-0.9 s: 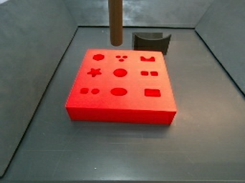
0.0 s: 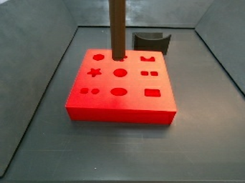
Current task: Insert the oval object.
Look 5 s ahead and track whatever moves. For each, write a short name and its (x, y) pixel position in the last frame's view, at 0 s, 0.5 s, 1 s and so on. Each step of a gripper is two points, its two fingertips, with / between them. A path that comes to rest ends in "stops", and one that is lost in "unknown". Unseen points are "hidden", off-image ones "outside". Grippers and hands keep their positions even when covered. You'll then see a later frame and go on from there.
brown oval peg: (118, 21) (116, 21) (114, 21) (108, 22) (110, 25) (119, 29) (126, 45) (128, 50) (124, 53) (122, 60) (121, 69)
gripper: outside outside outside outside outside outside (125, 27)/(127, 18) (127, 37)/(128, 28) (121, 39)/(124, 29) (119, 46)/(122, 37) (117, 57)/(120, 47)

